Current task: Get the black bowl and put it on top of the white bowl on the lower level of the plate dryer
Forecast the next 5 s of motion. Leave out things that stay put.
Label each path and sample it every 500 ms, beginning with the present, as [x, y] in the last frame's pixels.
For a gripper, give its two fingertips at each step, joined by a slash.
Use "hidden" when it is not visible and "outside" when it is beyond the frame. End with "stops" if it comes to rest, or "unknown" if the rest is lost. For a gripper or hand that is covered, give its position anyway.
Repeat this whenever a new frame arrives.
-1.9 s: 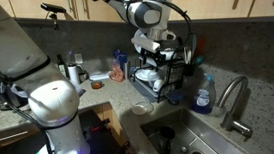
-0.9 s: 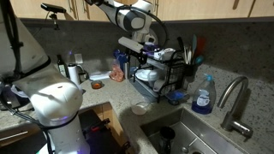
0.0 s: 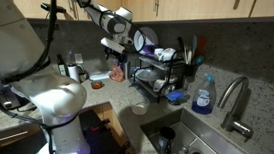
gripper: [119, 66]/[108, 60] [112, 64]/[101, 59] [112, 64]/[101, 59] [109, 66]/[98, 62] [104, 71]/[94, 67] [103, 76]/[93, 73] [104, 77]/[94, 75] [104, 77]/[95, 75] [102, 80]/[95, 77] [99, 82]/[93, 78] [100, 85]/[94, 81]

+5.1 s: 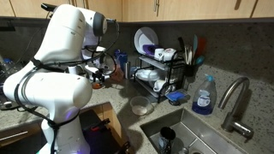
small dark bowl with orange inside: [97, 85] [97, 85] [96, 85] [96, 85] [96, 85] [96, 84] [97, 84] [99, 84] [101, 85] [103, 87] [104, 88]
gripper: [101, 85]/[95, 82] [102, 88]/[97, 85] [101, 88]/[97, 86] [100, 88]/[98, 86] [100, 87]/[98, 86] [100, 87]/[98, 85] [101, 86]/[99, 85] [103, 85]/[101, 84] [105, 87]/[103, 86] [107, 89]/[106, 87] [108, 91]/[106, 89]

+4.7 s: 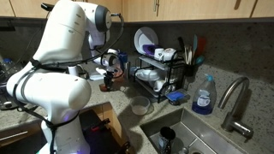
small dark bowl with orange inside: [104, 88] [104, 88] [104, 89] [103, 88] [102, 88] [104, 85] [106, 83] [106, 84] [110, 83] [116, 81] [119, 80]
gripper: [108, 90]/[106, 88] [107, 91]/[106, 89] [108, 91]/[105, 89] [104, 91]/[104, 91] [104, 90]/[104, 89] [105, 86]/[105, 86] [106, 86]/[106, 85] [106, 86]/[106, 86] [109, 85]/[109, 85] [115, 83]/[115, 82] [120, 81]/[121, 81]

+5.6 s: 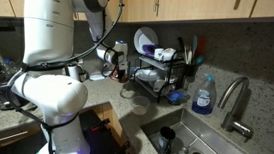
small dark bowl with orange inside: [123, 79] [130, 77] [135, 74] [140, 72] [144, 71] [145, 71] [146, 71] stops
gripper: [120, 81]/[121, 81] [127, 78]/[127, 78] [131, 76]/[132, 75] [136, 73]/[137, 73] [140, 73]/[140, 72] [142, 72]/[142, 72] stops

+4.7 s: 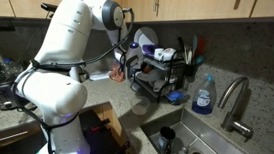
gripper: [143, 71]/[143, 71] [143, 71]/[143, 71] [143, 71]/[144, 71] [143, 71]/[143, 71] [143, 73]/[143, 73] [143, 75]/[145, 73] [142, 74]/[146, 70] [142, 71]/[146, 67] [143, 68]/[143, 68] [134, 66]/[134, 66] [126, 68]/[126, 68]

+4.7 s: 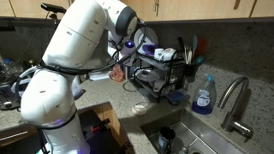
gripper: [131, 66]/[131, 66] [123, 69]/[123, 69] [115, 70]/[115, 70] [109, 73]/[109, 73] [104, 76]/[104, 76] [105, 80]/[105, 80] [106, 80]/[106, 80] [106, 81]/[106, 81] [103, 85]/[103, 85] [108, 89]/[108, 88] [113, 90]/[113, 90]

